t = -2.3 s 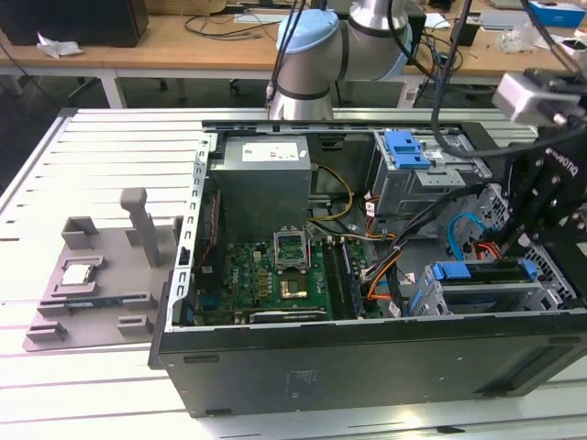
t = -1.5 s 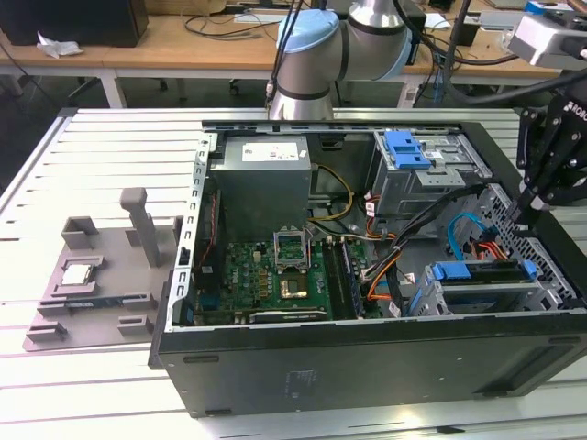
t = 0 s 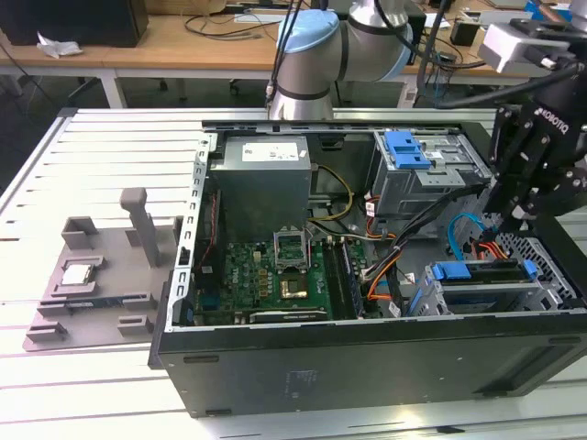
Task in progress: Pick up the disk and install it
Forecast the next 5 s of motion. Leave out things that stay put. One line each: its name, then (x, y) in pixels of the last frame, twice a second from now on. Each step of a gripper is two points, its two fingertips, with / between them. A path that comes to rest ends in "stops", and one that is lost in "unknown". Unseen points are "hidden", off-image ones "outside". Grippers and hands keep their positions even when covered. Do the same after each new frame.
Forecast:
gripper: (491, 216)/(503, 233) (485, 228)/(498, 246) (485, 229)/(498, 247) (490, 235)/(493, 240) (492, 242)/(495, 246) (492, 254)/(495, 258) (490, 256)/(493, 260) (487, 255)/(490, 259) (487, 256)/(490, 260) (486, 258)/(488, 262) (482, 258)/(484, 263)

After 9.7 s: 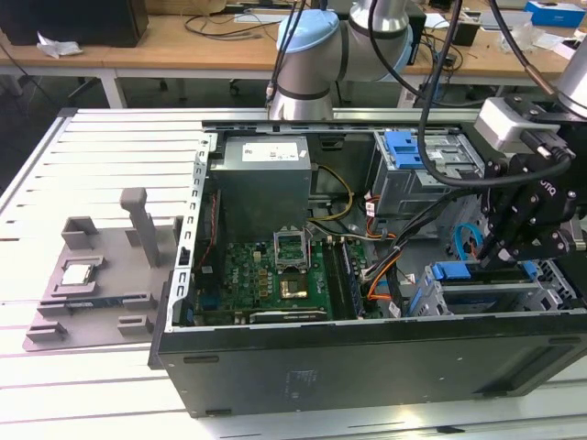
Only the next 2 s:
gripper: (486, 261)/(489, 266) (488, 253)/(494, 263) (496, 243)/(498, 247) (505, 231)/(505, 231) (510, 222)/(511, 223)

